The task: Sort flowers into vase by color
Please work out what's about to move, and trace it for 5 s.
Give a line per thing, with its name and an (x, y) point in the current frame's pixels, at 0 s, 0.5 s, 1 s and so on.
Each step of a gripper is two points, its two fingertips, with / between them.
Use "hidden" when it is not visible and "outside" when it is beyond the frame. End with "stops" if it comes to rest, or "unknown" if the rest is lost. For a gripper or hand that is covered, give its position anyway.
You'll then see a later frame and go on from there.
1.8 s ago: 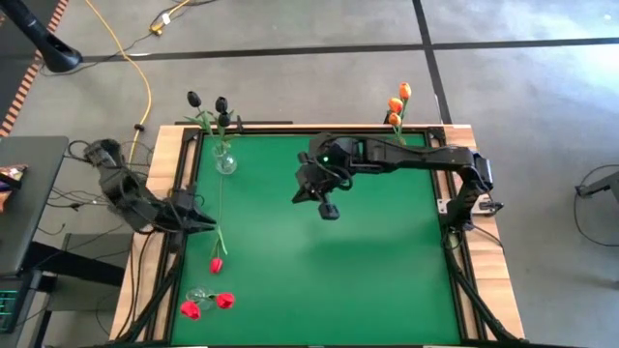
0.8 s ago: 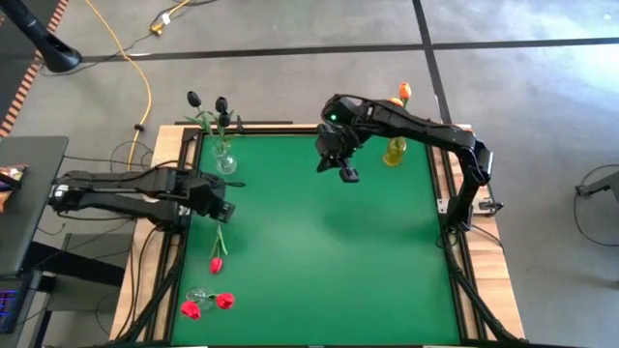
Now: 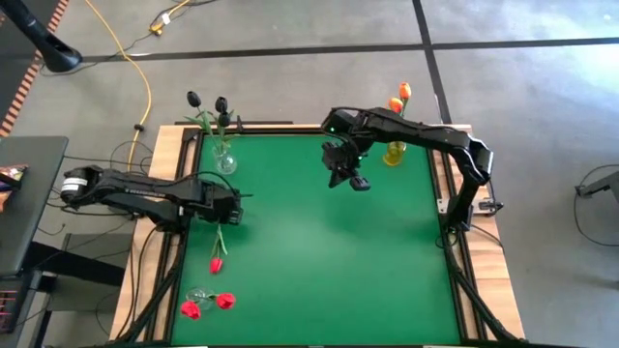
red tulip: (219, 237) (215, 235) (212, 233) (225, 223) (240, 211) (261, 207) (269, 208) (271, 212) (273, 217) (277, 226) (294, 240)
robot's left gripper: (218, 217)/(225, 219) (216, 221)/(223, 223) (219, 220)/(220, 220) (231, 211)/(231, 211) (255, 196)/(255, 196) (273, 193)/(273, 193) (278, 194)/(278, 194) (283, 197)/(283, 197) (288, 203)/(288, 203) (287, 196)/(288, 199) (266, 159)/(267, 170)
robot's right gripper: (332, 188)/(331, 188) (327, 199)/(327, 198) (309, 206)/(309, 206) (310, 210)/(310, 210) (309, 214)/(309, 213) (295, 190)/(294, 189) (296, 182)/(292, 179) (294, 181)/(288, 176) (294, 178)/(292, 176) (297, 189)/(297, 189) (311, 213)/(310, 213)

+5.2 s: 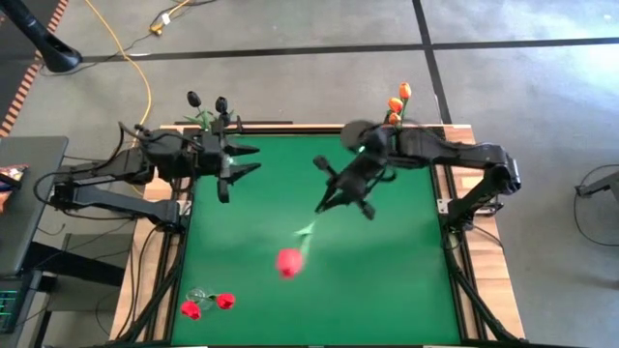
red tulip: (302, 242) (306, 183) (277, 167) (263, 163) (250, 158) (238, 152) (214, 144) (198, 164) (200, 207) (189, 240) (174, 257)
robot's left gripper: (260, 151)/(261, 164) (272, 151)/(273, 165) (277, 158)/(276, 174) (282, 157)/(281, 173) (284, 162)/(284, 166) (282, 164)/(282, 164) (249, 166)/(249, 166) (220, 197)/(220, 197) (207, 238)/(207, 238) (199, 270)/(199, 270) (186, 282)/(186, 282)
robot's right gripper: (317, 213)/(316, 212) (303, 195)/(302, 194) (285, 178)/(284, 176) (285, 178)/(284, 177) (284, 177)/(284, 175) (285, 178)/(283, 172) (290, 182)/(283, 162) (291, 181)/(284, 161) (293, 194)/(286, 175) (290, 198)/(284, 180) (285, 189)/(282, 172)

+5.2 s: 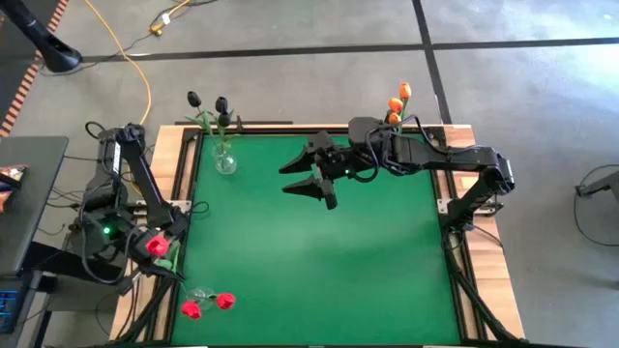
red tulip: (169, 261) (176, 271) (182, 278) (189, 276) (194, 277) (192, 285) stops
red tulip: (218, 300) (218, 300) (218, 300) (220, 296) (222, 289) stops
robot's left gripper: (185, 282)/(185, 282) (190, 288)/(190, 288) (194, 289)/(194, 289) (200, 291)/(200, 291) (203, 289)/(202, 291) (196, 290)/(192, 297) (188, 277)/(184, 283) (216, 247)/(214, 251) (242, 212)/(242, 216) (247, 189)/(247, 193) (245, 182)/(245, 186)
robot's right gripper: (284, 189)/(281, 171) (284, 187)/(280, 170) (283, 185)/(279, 168) (283, 184)/(279, 168) (283, 184)/(279, 168) (283, 184)/(279, 168) (283, 186)/(280, 170) (294, 188)/(294, 172) (305, 177)/(302, 161) (318, 170)/(317, 160) (326, 167)/(326, 166)

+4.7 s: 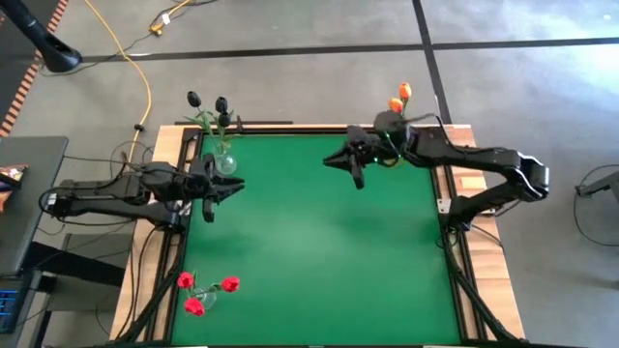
robot's left gripper: (244, 182)/(244, 187) (246, 184)/(246, 187) (242, 183)/(242, 186) (239, 178)/(239, 181) (238, 176)/(239, 178) (238, 175)/(239, 178) (239, 176)/(239, 179) (242, 184)/(243, 187) (247, 194)/(247, 197) (241, 195)/(241, 195) (240, 189)/(240, 189)
robot's right gripper: (323, 163)/(323, 160) (330, 169)/(330, 169) (349, 173)/(349, 172) (372, 178)/(372, 178) (384, 181)/(384, 181) (381, 188)/(381, 188) (381, 187)/(381, 187) (382, 184)/(382, 184) (382, 190)/(382, 190) (388, 188)/(388, 188) (389, 185)/(389, 185)

